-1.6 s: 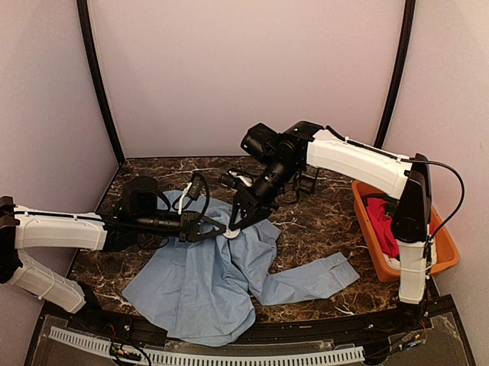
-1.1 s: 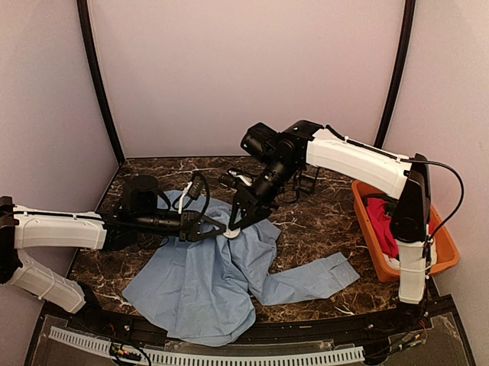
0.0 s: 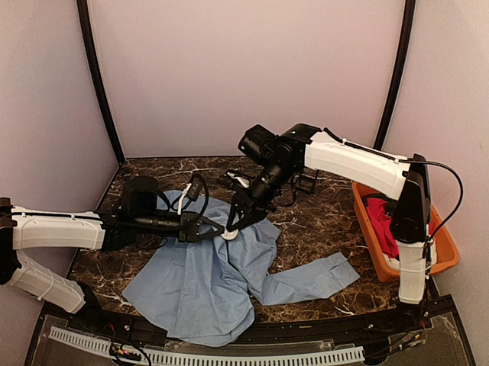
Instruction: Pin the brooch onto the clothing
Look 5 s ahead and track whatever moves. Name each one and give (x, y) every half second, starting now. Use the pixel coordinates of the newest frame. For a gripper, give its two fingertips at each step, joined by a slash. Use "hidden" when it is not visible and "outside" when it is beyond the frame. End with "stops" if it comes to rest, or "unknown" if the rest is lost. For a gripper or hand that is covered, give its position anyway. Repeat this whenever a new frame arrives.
robot's right gripper: (229, 230)/(232, 230) (228, 231)/(232, 230) (227, 232)/(233, 231) (228, 235)/(232, 233) (228, 232)/(232, 231) (226, 232)/(230, 230) (225, 232)/(230, 230) (223, 232)/(229, 231) (223, 233)/(229, 231) (222, 228)/(227, 227) (220, 225)/(225, 223)

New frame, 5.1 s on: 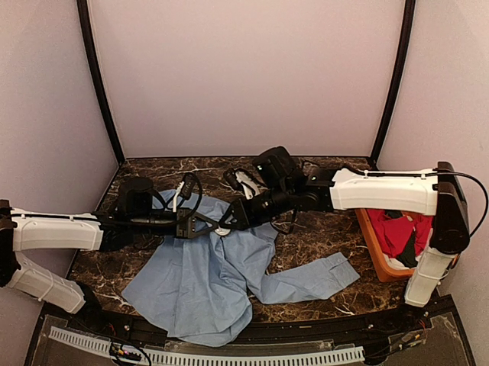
round brooch: (222, 231) (224, 229) (228, 227) (229, 225) (231, 226) (230, 225) (231, 219) (233, 218) stops
robot's right gripper: (219, 224)/(225, 223) (220, 225)/(227, 225) (222, 217)/(229, 219) (248, 208)/(255, 199) (250, 247)/(252, 224) (232, 234)/(233, 221) (231, 227)/(231, 227) (234, 225)/(234, 225) (239, 226)/(241, 213) (237, 228)/(240, 216) (235, 223)/(235, 222)

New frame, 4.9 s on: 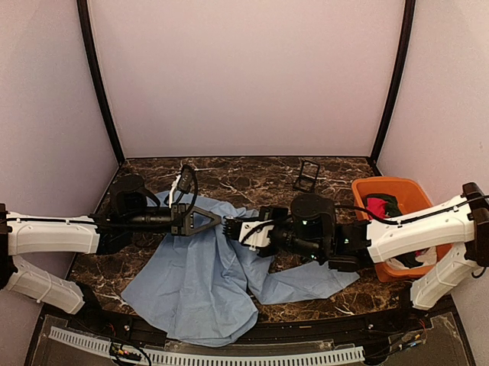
round brooch: (234, 220) (238, 224) (234, 246) (234, 252) (234, 251) (234, 248) (234, 238) (242, 226) (249, 219) (256, 213) (262, 208)
light blue shirt: (216, 266) (216, 267) (216, 269) (216, 269) (216, 269) (216, 268) (213, 264) (214, 256) (217, 250) (222, 245) (227, 241)
robot's left gripper: (219, 219)/(220, 219) (207, 213)/(211, 216) (191, 217)/(200, 223) (177, 191)/(196, 202) (186, 194)/(205, 206) (188, 200)/(206, 212) (185, 196)/(203, 208) (180, 199)/(199, 212) (173, 199)/(192, 214) (185, 213)/(202, 232) (184, 195)/(203, 210)
robot's right gripper: (237, 220)/(237, 219) (242, 220)/(242, 219) (239, 252)/(240, 250) (267, 198)/(274, 192) (278, 241)/(290, 237) (267, 237)/(280, 238) (259, 219)/(259, 219) (262, 191)/(262, 191) (264, 143)/(269, 142) (282, 180)/(292, 177) (280, 243)/(289, 237)

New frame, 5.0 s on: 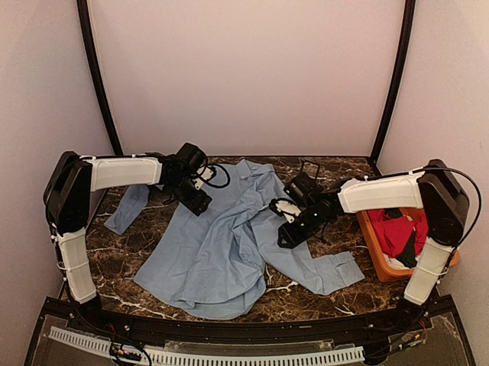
round brooch: (263, 207) (256, 208) (232, 211) (229, 211) (229, 211) hidden hidden hidden hidden (241, 220) (241, 220)
light blue shirt: (227, 240) (224, 236) (211, 226) (209, 225) (209, 225) (209, 225) (209, 225) (215, 240) (219, 252) (215, 248) (214, 246)
robot's left gripper: (186, 195)/(204, 210) (188, 202)/(201, 213) (155, 192)/(170, 203) (162, 165)/(187, 181) (159, 204)/(184, 219) (163, 181)/(188, 189) (172, 201)/(195, 208) (173, 199)/(196, 206) (172, 197)/(195, 204) (161, 192)/(184, 198) (159, 189)/(183, 195)
robot's right gripper: (280, 244)/(289, 239) (296, 243)/(305, 239) (325, 239)/(335, 235) (282, 208)/(294, 200) (203, 215)/(214, 211) (199, 231)/(208, 227) (201, 239)/(209, 235) (230, 258)/(230, 257) (237, 271)/(237, 271) (260, 283)/(264, 279) (263, 244)/(270, 240)

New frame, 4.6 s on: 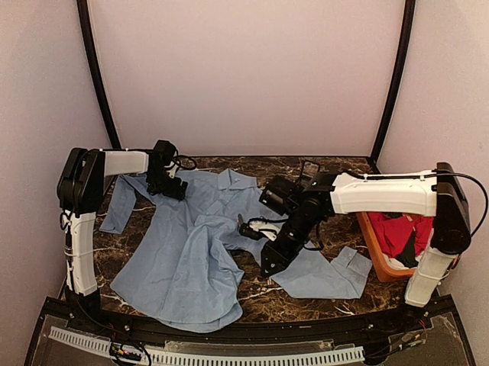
round brooch: (241, 220) (241, 220) (241, 220) hidden (258, 209) (260, 209) (260, 210) (255, 208) (246, 206) (233, 206) (233, 206)
light blue shirt: (214, 246) (214, 246) (214, 246) (217, 240) (221, 235) (222, 234) (222, 233) (219, 232) (212, 229) (204, 227) (204, 227)
robot's left gripper: (160, 192)/(182, 197) (158, 183)/(182, 188) (202, 209)/(226, 232) (209, 239)/(228, 267) (203, 258)/(216, 284) (187, 256)/(197, 284) (163, 206)/(183, 234) (187, 169)/(211, 183) (186, 190)/(207, 202) (162, 195)/(185, 201) (166, 141)/(192, 143)
robot's right gripper: (263, 275)/(269, 270) (261, 243)/(267, 239) (256, 224)/(264, 221) (262, 208)/(270, 207) (277, 197)/(284, 196) (281, 196)/(289, 195) (286, 163)/(295, 162) (291, 175)/(315, 169) (295, 168)/(320, 162) (298, 159)/(325, 151) (274, 153)/(298, 145)

